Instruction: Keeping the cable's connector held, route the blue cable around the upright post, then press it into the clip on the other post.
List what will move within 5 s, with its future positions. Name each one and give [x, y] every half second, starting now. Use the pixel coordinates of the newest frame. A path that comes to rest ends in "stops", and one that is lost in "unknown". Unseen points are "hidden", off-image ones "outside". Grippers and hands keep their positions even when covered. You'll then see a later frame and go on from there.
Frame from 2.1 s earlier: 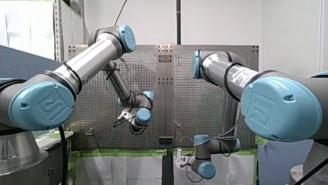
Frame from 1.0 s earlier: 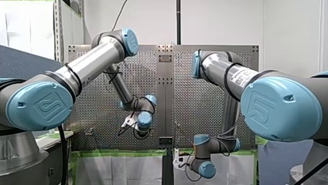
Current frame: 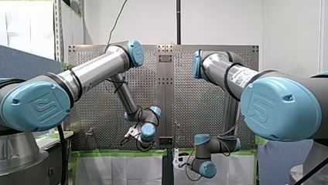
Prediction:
robot's left gripper: [147, 146] [153, 152] [155, 155] [160, 156] [165, 157] [165, 156] [164, 153] [162, 151] [161, 150] [165, 145] [166, 142]
robot's right gripper: [182, 157] [182, 157] [185, 158] [186, 158] [186, 157] [186, 157] [186, 157] [186, 157] [186, 158] [187, 151] [190, 147]

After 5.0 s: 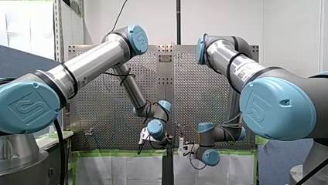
thin blue cable: [130, 116] [131, 114] [131, 113] [132, 112] [133, 112] [133, 111] stops
robot's left gripper: [166, 142] [171, 138] [173, 132] [172, 131] [172, 127] [172, 128] [171, 131] [170, 130] [173, 125] [174, 125] [174, 128]
robot's right gripper: [190, 147] [192, 141] [192, 134] [195, 132] [197, 131] [199, 131] [202, 134] [202, 133] [201, 131] [201, 128] [202, 127]

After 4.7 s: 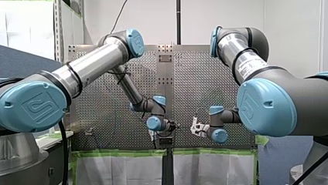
robot's left gripper: [174, 127] [173, 128] [172, 126] [169, 125] [169, 123] [168, 120] [167, 124] [168, 125] [167, 127] [168, 125] [171, 127]
robot's right gripper: [202, 127] [202, 126] [202, 125] [204, 125] [204, 122] stops

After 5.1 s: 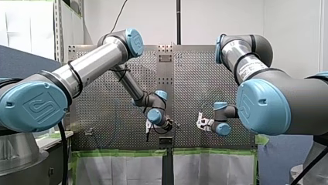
robot's left gripper: [171, 127] [171, 124] [173, 128] [177, 127] [178, 127] [177, 125] [173, 115] [165, 108] [159, 103] [152, 99] [148, 98]

